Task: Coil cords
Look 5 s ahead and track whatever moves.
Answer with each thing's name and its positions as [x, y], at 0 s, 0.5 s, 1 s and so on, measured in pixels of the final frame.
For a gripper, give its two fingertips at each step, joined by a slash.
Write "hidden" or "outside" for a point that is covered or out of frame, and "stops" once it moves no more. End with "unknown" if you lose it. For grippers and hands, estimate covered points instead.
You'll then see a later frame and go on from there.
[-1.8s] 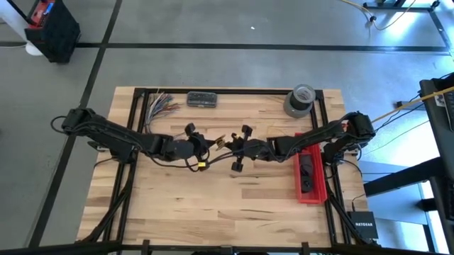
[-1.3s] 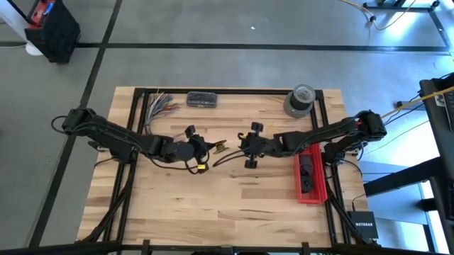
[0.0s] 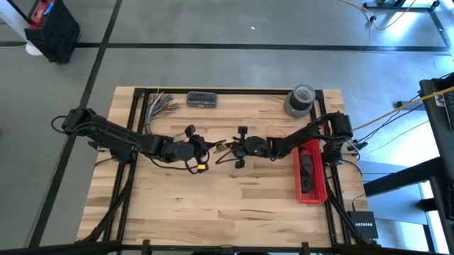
small yellow wire coil: [221, 147] [220, 145] [220, 144] [221, 142] [224, 140] [225, 140] [226, 140] [228, 140] stops
robot's left gripper: [215, 145]/[215, 145] [211, 143]/[211, 143] [214, 143]/[214, 143] [218, 141]/[218, 141] [219, 137]/[219, 137] [222, 142]/[222, 142] [225, 140]/[225, 140] [228, 139]/[228, 139] [224, 143]/[224, 143] stops
robot's right gripper: [225, 144]/[225, 143] [239, 145]/[239, 145] [237, 142]/[237, 141] [231, 142]/[231, 142] [220, 149]/[220, 149] [219, 146]/[219, 145] [222, 148]/[222, 147] [225, 150]/[225, 150] [229, 146]/[230, 144] [240, 150]/[241, 142] [226, 160]/[227, 153]

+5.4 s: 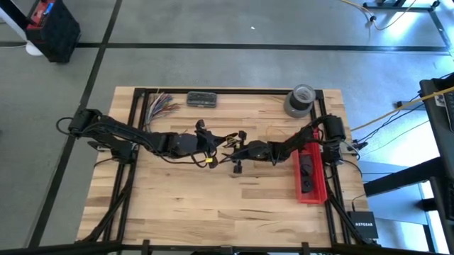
small yellow wire coil: [231, 141] [226, 145] [224, 144] [231, 139] [235, 136] [233, 136] [230, 134] [226, 132] [222, 130] [210, 120] [191, 103]
robot's left gripper: [226, 141]/[226, 141] [220, 144]/[220, 144] [218, 143]/[218, 143] [226, 137]/[226, 137] [231, 134]/[231, 134] [227, 134]/[227, 134] [226, 135]/[226, 135] [226, 135]/[226, 135] [225, 135]/[225, 135] [193, 108]/[193, 108] [169, 91]/[169, 91]
robot's right gripper: [222, 154]/[223, 147] [235, 141]/[235, 140] [244, 132]/[244, 132] [237, 141]/[237, 141] [228, 151]/[228, 151] [231, 170]/[231, 168] [249, 159]/[248, 153] [242, 152]/[243, 146] [241, 151]/[241, 149] [245, 154]/[245, 154] [248, 157]/[248, 157]

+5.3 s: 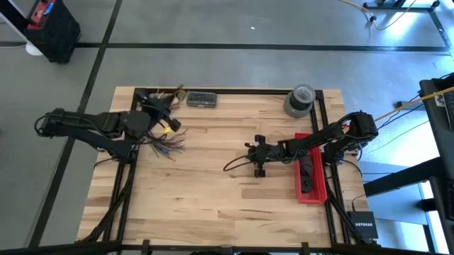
small yellow wire coil: [180, 94] [197, 111] [203, 120] [204, 122] [203, 124] [204, 131] [211, 126] [218, 120] [221, 120] [220, 124] [218, 126]
robot's left gripper: [175, 95]/[175, 95] [195, 114]/[195, 114] [197, 119]/[197, 119] [197, 120]/[197, 120] [197, 122]/[197, 122] [197, 129]/[197, 129] [204, 123]/[204, 123] [210, 114]/[210, 114] [223, 120]/[223, 120] [223, 120]/[223, 120] [211, 127]/[211, 127]
robot's right gripper: [246, 157]/[246, 157] [244, 157]/[244, 151] [222, 143]/[223, 137] [216, 145]/[217, 139] [218, 138]/[218, 138] [232, 119]/[232, 119] [234, 116]/[234, 116] [227, 131]/[227, 131] [225, 130]/[225, 130] [223, 133]/[223, 133] [232, 123]/[232, 123]

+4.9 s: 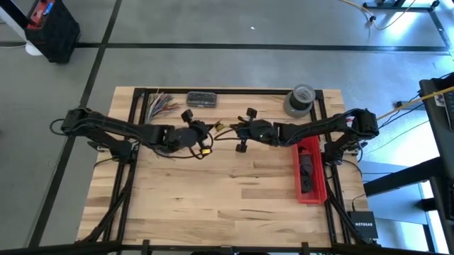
small yellow wire coil: [219, 127] [216, 127] [215, 127] [215, 127] [215, 127] [214, 129] [214, 129] [213, 122] [218, 118] stops
robot's left gripper: [213, 127]/[213, 127] [210, 126]/[210, 126] [210, 126]/[210, 126] [210, 126]/[210, 126] [211, 126]/[211, 126] [206, 129]/[206, 129] [212, 130]/[212, 130] [205, 117]/[205, 117] [213, 117]/[213, 117] [214, 120]/[214, 120] [217, 118]/[217, 118]
robot's right gripper: [231, 124]/[231, 124] [232, 128]/[233, 123] [233, 142]/[234, 134] [223, 145]/[224, 137] [223, 140]/[224, 139] [232, 125]/[232, 125] [231, 119]/[231, 119] [237, 118]/[237, 118] [224, 120]/[224, 120] [225, 111]/[225, 110] [216, 131]/[216, 131]

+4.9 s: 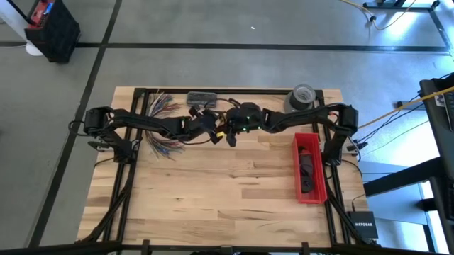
small yellow wire coil: [221, 118] [219, 122] [215, 128] [213, 130] [212, 131] [212, 131] [213, 128] [214, 125] [216, 123] [219, 124] [222, 124]
robot's left gripper: [216, 118]/[216, 118] [216, 121]/[216, 121] [207, 129]/[207, 129] [206, 131]/[206, 131] [206, 131]/[206, 131] [206, 131]/[206, 131] [206, 131]/[206, 131] [209, 127]/[209, 127] [216, 126]/[216, 126] [213, 133]/[213, 133] [219, 127]/[219, 127]
robot's right gripper: [215, 129]/[215, 129] [220, 133]/[220, 133] [221, 128]/[221, 128] [226, 131]/[227, 125] [238, 141]/[239, 134] [232, 142]/[232, 135] [235, 132]/[235, 131] [229, 125]/[229, 125] [228, 125]/[228, 124] [233, 117]/[233, 117] [225, 128]/[225, 128]

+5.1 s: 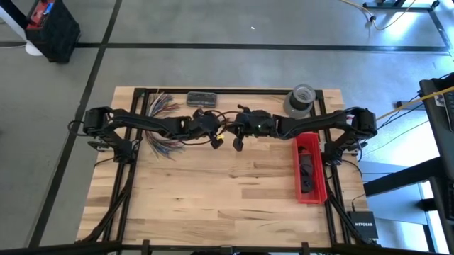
small yellow wire coil: [222, 124] [222, 128] [222, 131] [222, 133] [223, 133] [223, 133] [223, 133] [220, 131] [216, 128] [208, 124] [199, 121]
robot's left gripper: [220, 126]/[220, 126] [224, 124]/[224, 124] [217, 131]/[217, 131] [216, 133]/[216, 133] [216, 132]/[216, 132] [216, 133]/[216, 133] [216, 133]/[216, 133] [216, 133]/[216, 133] [216, 132]/[216, 132] [203, 123]/[203, 123] [192, 120]/[192, 120]
robot's right gripper: [224, 128]/[224, 128] [225, 137]/[225, 137] [230, 132]/[230, 131] [239, 139]/[240, 132] [244, 147]/[245, 140] [249, 143]/[249, 137] [242, 160]/[242, 153] [245, 158]/[244, 153] [255, 164]/[255, 164] [290, 189]/[290, 189] [292, 189]/[292, 188]

